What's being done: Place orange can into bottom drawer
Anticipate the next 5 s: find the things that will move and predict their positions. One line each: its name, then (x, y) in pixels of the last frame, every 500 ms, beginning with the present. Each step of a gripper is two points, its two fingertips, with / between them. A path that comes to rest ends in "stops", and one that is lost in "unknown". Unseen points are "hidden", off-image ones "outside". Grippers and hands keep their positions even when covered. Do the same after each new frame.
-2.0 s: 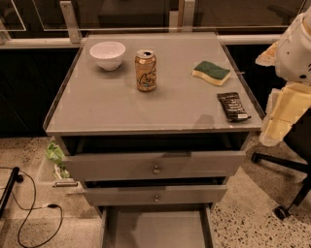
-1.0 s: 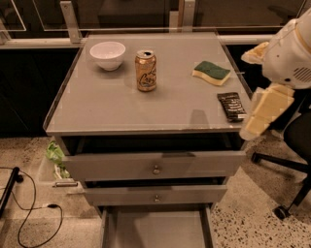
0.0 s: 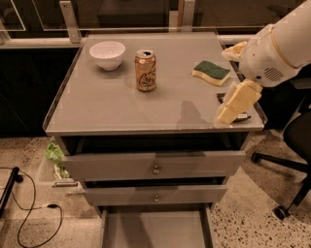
robot gripper: (219, 124)/(222, 54) (196, 117)/(208, 57) (188, 114)/(203, 58) (173, 114)/(191, 64) (159, 106)/(181, 63) (152, 98)/(175, 57) (145, 96)/(167, 57) (139, 93)/(160, 54) (137, 92)/(157, 53) (137, 84)/(151, 59) (137, 80)/(148, 61)

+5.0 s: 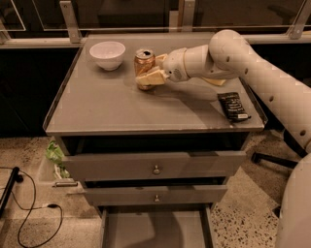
orange soda can: (145, 69) (145, 70) (147, 74) (153, 89) (158, 104) (167, 125) (180, 157) (192, 172) (202, 177) (198, 187) (197, 212)
robot gripper: (137, 80)/(148, 61) (137, 81)/(148, 62) (140, 85)/(150, 65) (144, 102)/(157, 78) (148, 118)/(164, 92) (157, 142)/(172, 111) (172, 178)/(185, 143) (186, 190)/(192, 157) (195, 194)/(201, 164) (194, 203)/(198, 174) (196, 227)/(197, 201)

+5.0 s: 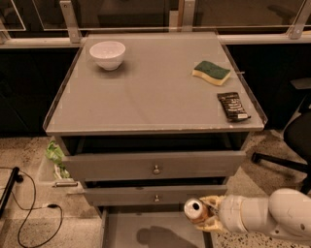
orange soda can: (197, 212) (198, 225) (194, 229) (189, 233) (187, 231) (184, 230) (181, 231) (177, 231) (172, 231) (170, 230) (168, 229)
robot gripper: (196, 227)/(197, 201) (196, 239)/(198, 214) (192, 242)/(194, 218) (186, 245)/(189, 222) (183, 243)/(187, 222) (180, 241)/(185, 221) (177, 242)/(183, 223) (172, 241)/(178, 224) (167, 240)/(174, 224) (165, 239)/(172, 224) (164, 239)/(171, 224)

